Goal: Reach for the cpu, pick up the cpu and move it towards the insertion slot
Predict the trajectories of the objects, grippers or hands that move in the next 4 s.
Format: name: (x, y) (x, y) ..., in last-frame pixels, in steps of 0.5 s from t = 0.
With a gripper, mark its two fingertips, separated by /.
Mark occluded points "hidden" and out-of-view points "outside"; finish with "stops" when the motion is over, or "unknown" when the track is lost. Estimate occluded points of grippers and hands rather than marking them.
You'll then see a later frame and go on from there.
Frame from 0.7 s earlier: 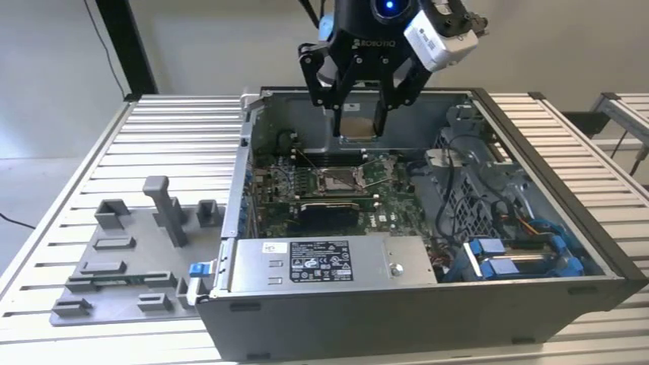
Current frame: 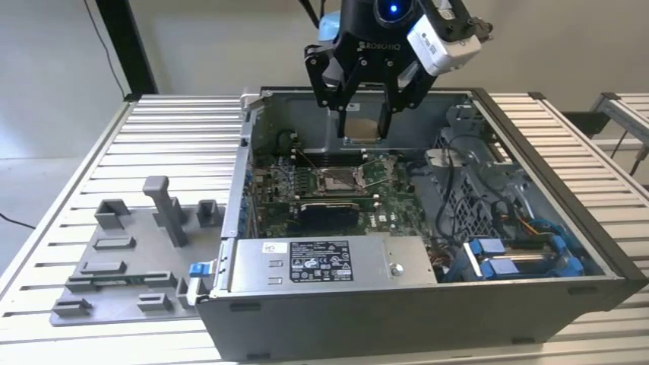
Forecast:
square CPU chip: (361, 130) (362, 127) (361, 123) (358, 117) (356, 112) (354, 107) (353, 102) (351, 97) (350, 94)
black robot gripper: (341, 137)/(382, 138) (341, 134)/(383, 135) (341, 130)/(382, 131) (339, 123)/(379, 124) (337, 118)/(376, 119) (336, 113)/(373, 114) (335, 107)/(371, 108) (333, 102)/(369, 103) (333, 99)/(367, 100)

